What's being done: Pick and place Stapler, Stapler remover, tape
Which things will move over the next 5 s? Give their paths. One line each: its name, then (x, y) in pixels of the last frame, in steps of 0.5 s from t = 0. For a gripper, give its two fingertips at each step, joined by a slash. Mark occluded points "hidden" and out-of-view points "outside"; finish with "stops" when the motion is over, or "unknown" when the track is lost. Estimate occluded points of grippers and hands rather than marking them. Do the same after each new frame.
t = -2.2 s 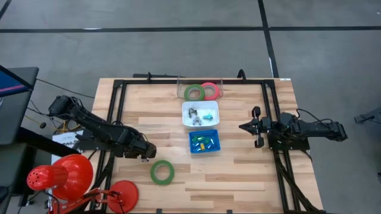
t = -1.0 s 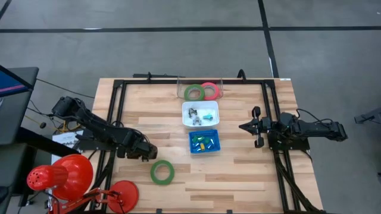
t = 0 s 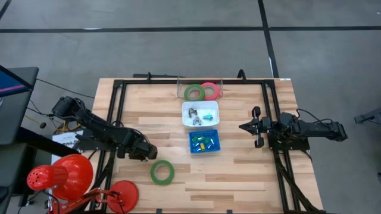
purple staple remover: (145, 158) (145, 158) (145, 158) (145, 158) (146, 158) (148, 155) (157, 146) (167, 134) (176, 112) (185, 107) (188, 110)
robot's left gripper: (141, 159)/(141, 159) (141, 159)/(141, 160) (141, 159)/(142, 159) (141, 159)/(142, 159) (142, 160)/(142, 160) (144, 157)/(144, 157) (150, 151)/(150, 151) (166, 138)/(166, 138) (174, 117)/(174, 117) (184, 110)/(184, 110) (187, 114)/(187, 114)

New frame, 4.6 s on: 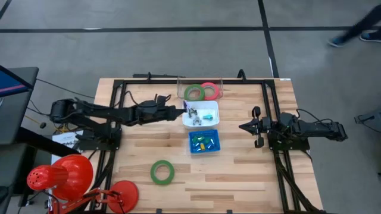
purple staple remover: (186, 106) (189, 111) (189, 112) (193, 116) stops
robot's left gripper: (185, 110)/(185, 110) (187, 114)/(187, 114) (187, 114)/(187, 114) (187, 118)/(190, 119) (185, 115)/(187, 118) (177, 122)/(177, 126) (171, 132)/(171, 140) (163, 141)/(163, 151) (165, 146)/(166, 156) (162, 153)/(164, 164) (157, 153)/(158, 164)

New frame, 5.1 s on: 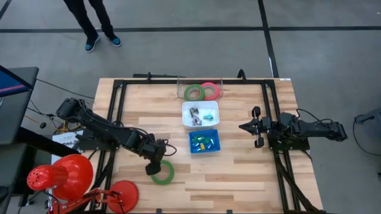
green tape roll: (162, 172) (162, 172) (162, 172) (162, 172) (162, 172) (162, 172) (161, 172) (163, 170) (169, 160) (175, 151) (183, 128)
robot's left gripper: (157, 153)/(159, 164) (158, 157)/(161, 167) (157, 158)/(161, 168) (155, 159)/(160, 170) (155, 160)/(160, 170) (155, 162)/(159, 169) (156, 164)/(157, 167) (158, 162)/(159, 165) (163, 152)/(164, 154) (173, 145)/(174, 147) (180, 119)/(181, 121)

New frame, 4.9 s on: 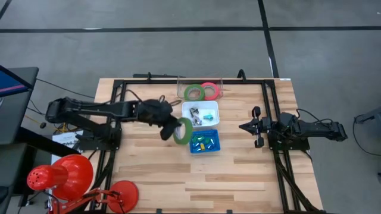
green tape roll: (183, 131) (183, 118) (183, 104) (182, 92) (186, 75) (192, 78) (194, 81) (194, 85) (194, 87) stops
robot's left gripper: (180, 123)/(181, 125) (180, 108)/(181, 111) (181, 92)/(181, 95) (179, 81)/(180, 84) (181, 66)/(183, 69) (189, 68)/(190, 71) (190, 72)/(191, 74) (190, 78)/(192, 81) (190, 78)/(191, 81) (187, 76)/(191, 82) (185, 74)/(190, 81)

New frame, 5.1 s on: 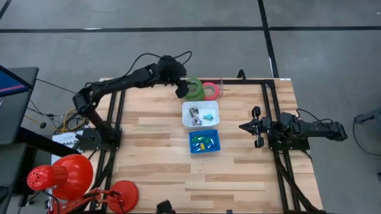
robot's left gripper: (187, 75)/(191, 82) (190, 101)/(191, 105) (177, 125)/(177, 126) (166, 134)/(166, 134) (164, 135)/(164, 135) (164, 134)/(164, 135) (160, 133)/(160, 133) (157, 132)/(157, 132) (154, 132)/(154, 132) (152, 132)/(152, 132) (150, 132)/(150, 132)

